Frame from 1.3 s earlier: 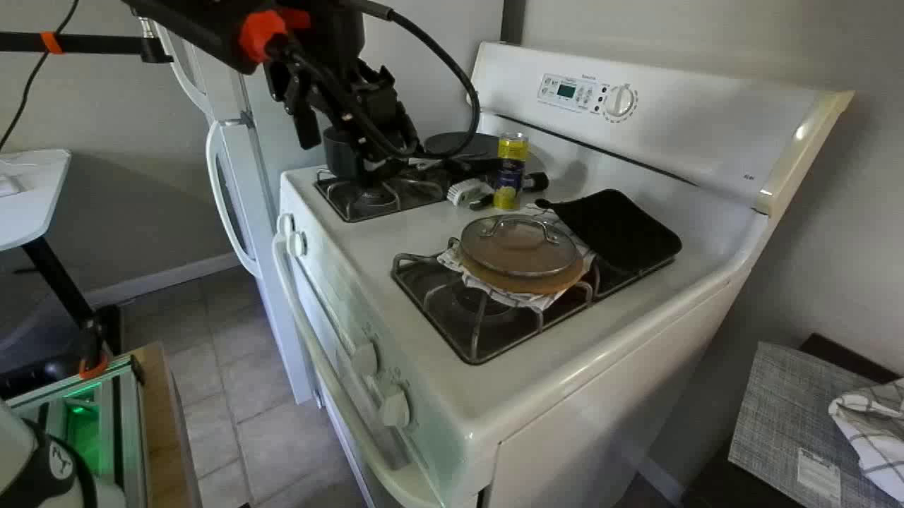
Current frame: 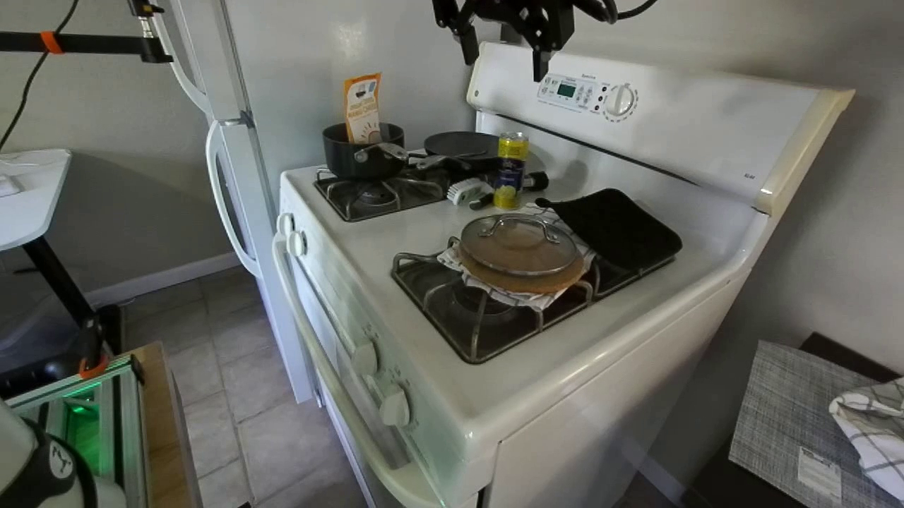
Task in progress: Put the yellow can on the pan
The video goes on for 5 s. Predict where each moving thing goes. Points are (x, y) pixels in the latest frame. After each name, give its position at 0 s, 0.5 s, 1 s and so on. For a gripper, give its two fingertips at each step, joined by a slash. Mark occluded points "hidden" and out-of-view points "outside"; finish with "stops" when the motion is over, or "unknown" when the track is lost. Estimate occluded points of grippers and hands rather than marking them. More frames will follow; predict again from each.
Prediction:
yellow can: (510, 171) (510, 171) (510, 171) (510, 171) (510, 171) (510, 171) (513, 163) (517, 154) (516, 145) (502, 135) (488, 125)
gripper: (539, 79)/(475, 65) (546, 77)/(487, 66) (542, 88)/(487, 77) (539, 118)/(493, 109) (531, 135)/(489, 124) (536, 142)/(493, 134) (536, 150)/(495, 142) (532, 154)/(503, 149) (539, 108)/(508, 106) (504, 64)/(475, 64) (488, 90)/(462, 91)

